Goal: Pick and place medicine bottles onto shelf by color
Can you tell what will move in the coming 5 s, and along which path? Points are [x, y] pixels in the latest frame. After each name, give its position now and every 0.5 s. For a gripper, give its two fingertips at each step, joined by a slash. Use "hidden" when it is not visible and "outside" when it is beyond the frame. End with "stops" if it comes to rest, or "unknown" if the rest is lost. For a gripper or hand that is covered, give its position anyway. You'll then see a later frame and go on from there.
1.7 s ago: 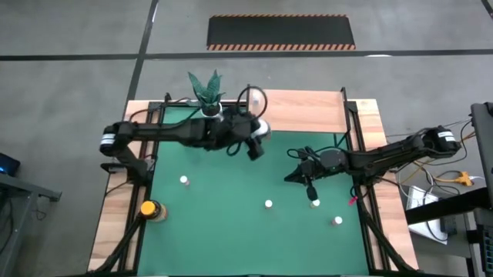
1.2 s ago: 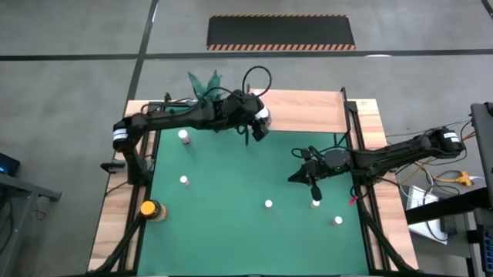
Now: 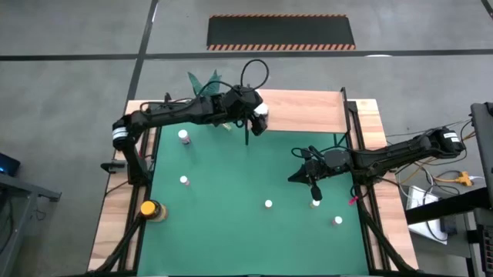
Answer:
green-labeled medicine bottle: [260, 115] [260, 115] [260, 115] [260, 115] [260, 115] [262, 114] [279, 114] [296, 114] [301, 115] stops
robot's left gripper: [257, 101]/[266, 114] [256, 141]/[259, 159] [245, 157]/[245, 176] [237, 146]/[240, 164] [233, 140]/[238, 158] [233, 140]/[238, 158] [233, 141]/[238, 159] [233, 141]/[238, 159] [233, 141]/[238, 159] [229, 142]/[235, 159] [181, 131]/[195, 134]
robot's right gripper: [288, 180]/[288, 180] [286, 174]/[286, 174] [279, 151]/[279, 151] [274, 116]/[274, 116] [260, 108]/[260, 108] [260, 105]/[260, 105] [280, 104]/[280, 104] [301, 104]/[301, 104] [296, 116]/[296, 116] [288, 164]/[288, 164] [286, 176]/[286, 176]

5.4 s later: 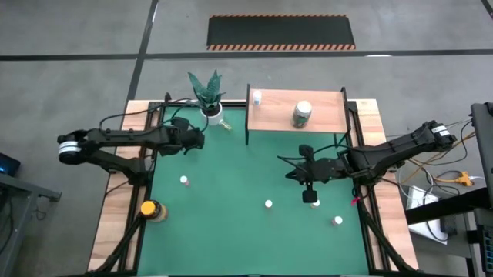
pink-labeled medicine bottle: hidden hidden hidden hidden [216, 152] hidden hidden hidden hidden [259, 117] [259, 117]
robot's left gripper: [179, 130]/[192, 133] [180, 131]/[192, 135] [183, 133]/[190, 135] [199, 140]/[205, 144] [232, 140]/[238, 148] [256, 115]/[261, 122] [259, 112]/[264, 119] [256, 108]/[262, 114] [254, 105]/[262, 117] [253, 136]/[257, 148] [253, 125]/[256, 129]
robot's right gripper: [286, 176]/[286, 176] [286, 176]/[286, 176] [286, 177]/[286, 177] [287, 177]/[287, 177] [290, 179]/[290, 179] [295, 189]/[295, 189] [295, 190]/[295, 190] [295, 190]/[295, 190] [294, 189]/[294, 189] [283, 163]/[283, 163] [262, 114]/[262, 114]

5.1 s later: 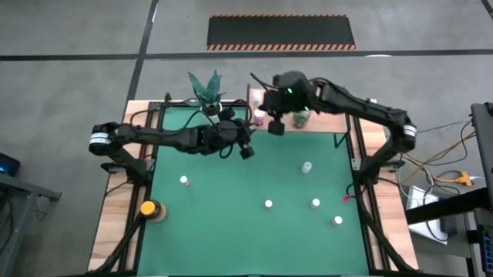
robot's left gripper: [254, 125]/[256, 128] [257, 124]/[257, 124] [254, 116]/[254, 116] [256, 119]/[256, 119] [253, 111]/[253, 111] [256, 121]/[256, 121] [255, 119]/[255, 119] [255, 123]/[255, 123] [255, 125]/[255, 125] [252, 129]/[252, 129] [247, 128]/[247, 128]
robot's right gripper: [259, 107]/[259, 107] [258, 103]/[258, 103] [264, 109]/[264, 109] [260, 105]/[260, 105] [266, 113]/[266, 113] [266, 113]/[266, 113] [266, 118]/[266, 118] [267, 115]/[267, 115] [268, 110]/[268, 110] [263, 104]/[263, 104] [260, 107]/[260, 107]

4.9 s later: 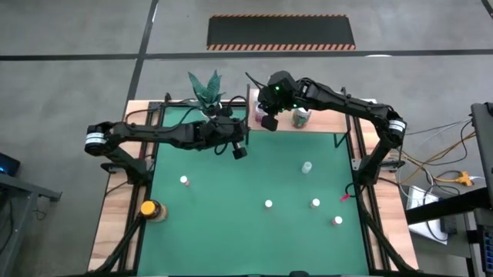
pink-labeled medicine bottle: [260, 113] [268, 116] [270, 117] [270, 116] [270, 117] [270, 116] [270, 114] [270, 114] [281, 116] hidden hidden
robot's left gripper: [249, 128]/[249, 128] [236, 125]/[236, 125] [231, 122]/[231, 122] stops
robot's right gripper: [259, 106]/[259, 106] [267, 110]/[267, 110] [269, 110]/[269, 110] [272, 111]/[272, 111] [270, 118]/[270, 118] [271, 120]/[271, 120] [274, 111]/[274, 111] [265, 107]/[265, 107] [268, 112]/[268, 112] [276, 113]/[276, 112] [286, 120]/[283, 109]

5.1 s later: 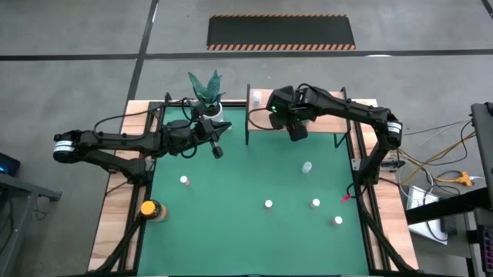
pink-labeled medicine bottle: hidden hidden hidden hidden hidden hidden [266, 116] [265, 120] [265, 122] [263, 135] [267, 173]
robot's left gripper: [231, 123]/[231, 123] [231, 124]/[231, 124] [231, 124]/[231, 124] [231, 124]/[231, 124] [231, 124]/[231, 124] [232, 125]/[232, 125] [232, 125]/[232, 125] [232, 125]/[232, 125] [232, 125]/[232, 125] [235, 129]/[235, 129] [239, 174]/[238, 182]
robot's right gripper: [288, 120]/[284, 110] [288, 123]/[284, 113] [285, 122]/[281, 113] [285, 121]/[281, 113] [273, 121]/[270, 113] [258, 120]/[257, 113] [260, 122]/[259, 115] [263, 121]/[262, 112] [268, 125]/[267, 113] [268, 140]/[266, 136] [266, 184]/[262, 177]

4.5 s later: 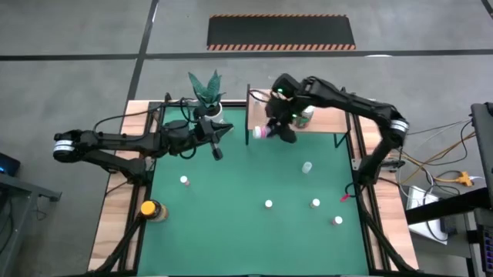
pink-labeled medicine bottle: [263, 132] [267, 171] [269, 186] [269, 186] [269, 181] [273, 146] [277, 118] stops
robot's left gripper: [234, 127]/[234, 127] [239, 173]/[238, 179] [265, 177]/[260, 194] [272, 176]/[268, 193] [271, 180]/[269, 190] [274, 155]/[275, 164] [278, 110]/[282, 116] [279, 108]/[283, 115] [277, 109]/[281, 116] [274, 107]/[280, 116] [267, 126]/[270, 138]
robot's right gripper: [267, 136]/[266, 131] [265, 184]/[261, 178] [273, 189]/[269, 182] [273, 189]/[269, 182] [273, 190]/[268, 182] [284, 178]/[280, 166] [302, 159]/[302, 148] [300, 160]/[301, 149] [299, 161]/[300, 150] [299, 161]/[300, 150] [297, 169]/[297, 160]

